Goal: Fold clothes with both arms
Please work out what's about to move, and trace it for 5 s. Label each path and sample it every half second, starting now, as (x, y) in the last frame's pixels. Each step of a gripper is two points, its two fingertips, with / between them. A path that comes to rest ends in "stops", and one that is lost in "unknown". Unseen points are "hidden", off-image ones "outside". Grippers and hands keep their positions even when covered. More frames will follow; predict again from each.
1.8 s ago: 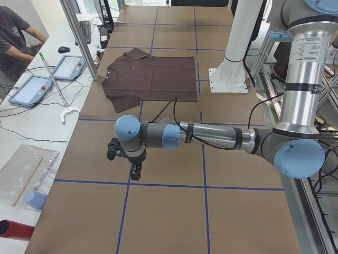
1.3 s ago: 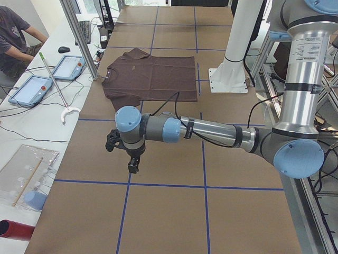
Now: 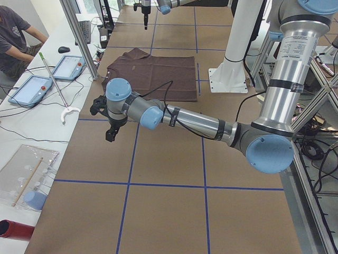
robot's left gripper: (113, 139)/(122, 125) (111, 136)/(120, 121) (110, 135)/(119, 120) (110, 135)/(119, 120) (110, 134)/(119, 119) (110, 134)/(119, 119) (110, 134)/(119, 119) (110, 134)/(119, 119) (110, 133)/(119, 118) (109, 127)/(116, 112) (119, 108)/(123, 96)
robot's right gripper: (146, 31)/(147, 26) (136, 44)/(137, 39) (135, 48)/(137, 43) (136, 50)/(138, 45) (136, 51)/(137, 46) (136, 51)/(137, 49) (135, 49)/(135, 49) (131, 56)/(131, 56) (133, 67)/(133, 66) (132, 65)/(132, 59) (135, 44)/(136, 39)

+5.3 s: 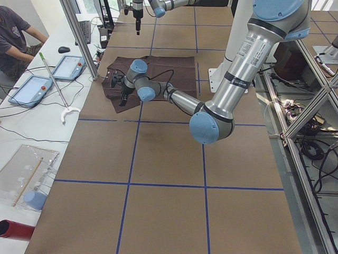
robot's left gripper: (121, 105)/(123, 94) (120, 109)/(121, 99) (119, 112)/(120, 102) (117, 114)/(119, 105) (117, 114)/(118, 106) (117, 112)/(117, 108) (117, 108)/(117, 108) (116, 109)/(116, 107) (114, 113)/(116, 105) (116, 115)/(118, 105) (118, 115)/(120, 105)

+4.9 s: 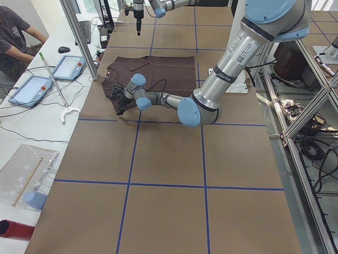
robot's left gripper: (118, 115)/(120, 105) (118, 113)/(120, 106) (118, 110)/(119, 109) (121, 101)/(121, 101) (125, 84)/(125, 84) (125, 80)/(125, 80) (127, 79)/(127, 79) (128, 79)/(128, 72) (136, 83)/(137, 72) (146, 88)/(147, 76) (149, 86)/(150, 75)
robot's right gripper: (139, 36)/(140, 32) (139, 36)/(140, 32) (139, 36)/(140, 31) (139, 36)/(140, 31) (139, 36)/(140, 31) (139, 36)/(140, 31) (139, 36)/(140, 31) (140, 36)/(140, 31) (152, 41)/(153, 36) (174, 50)/(176, 45) (188, 55)/(189, 50)

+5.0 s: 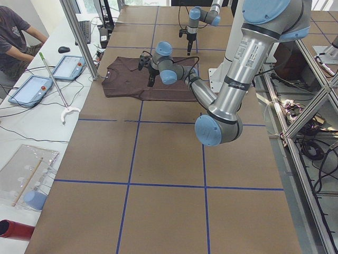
robot's left gripper: (149, 86)/(150, 75) (149, 86)/(150, 74) (148, 86)/(150, 74) (148, 86)/(150, 74) (148, 86)/(150, 74) (148, 86)/(149, 75) (155, 90)/(155, 78) (185, 94)/(181, 85) (196, 101)/(190, 92) (198, 103)/(193, 96) (197, 103)/(194, 98)
robot's right gripper: (188, 56)/(189, 51) (192, 58)/(193, 53) (193, 60)/(194, 55) (193, 62)/(194, 56) (193, 61)/(193, 57) (193, 59)/(193, 59) (191, 57)/(191, 57) (190, 55)/(190, 55) stops

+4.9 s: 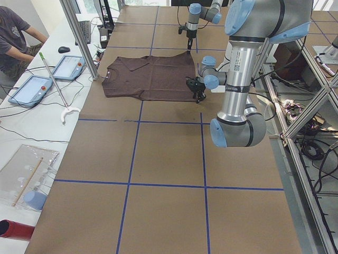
dark brown T-shirt: (152, 78) (152, 77) (154, 77) (162, 78) (168, 78) (169, 79) (163, 81) (157, 83) (154, 82) stops
robot's left gripper: (197, 103)/(194, 98) (197, 101)/(194, 98) (196, 96)/(196, 96) (200, 89)/(200, 88) (219, 79)/(219, 79) (210, 79)/(210, 79) (189, 85)/(189, 84) (162, 96)/(162, 96) (146, 98)/(146, 98) (142, 101)/(142, 101) (140, 101)/(140, 101)
robot's right gripper: (189, 54)/(189, 54) (188, 53)/(188, 53) (188, 53)/(188, 53) (191, 48)/(191, 48) (202, 41)/(202, 41) (190, 43)/(190, 43) (169, 44)/(169, 43) (152, 49)/(152, 49) (141, 52)/(142, 52) (138, 54)/(139, 53) (136, 54)/(136, 54)

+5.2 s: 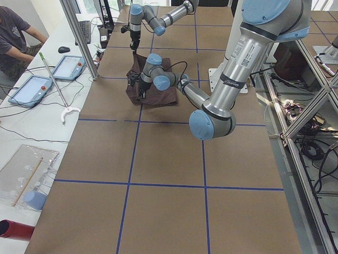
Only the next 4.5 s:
dark brown T-shirt: (152, 81) (152, 81) (151, 82) (151, 82) (151, 83) (151, 83) (151, 83) (151, 83) (163, 77) (175, 71)
robot's left gripper: (139, 100)/(139, 100) (135, 100)/(134, 100) (133, 100)/(133, 100) (133, 102)/(132, 97) (134, 101)/(132, 92) (134, 99)/(132, 89) (134, 98)/(132, 88) (134, 98)/(133, 88) (134, 98)/(132, 88) (135, 95)/(133, 85)
robot's right gripper: (135, 55)/(135, 54) (134, 55)/(134, 54) (133, 55)/(134, 54) (133, 55)/(134, 54) (143, 54)/(146, 50) (163, 58)/(165, 53) (165, 62)/(167, 57) (166, 62)/(166, 60) (171, 59)/(171, 59) (196, 52)/(196, 52)

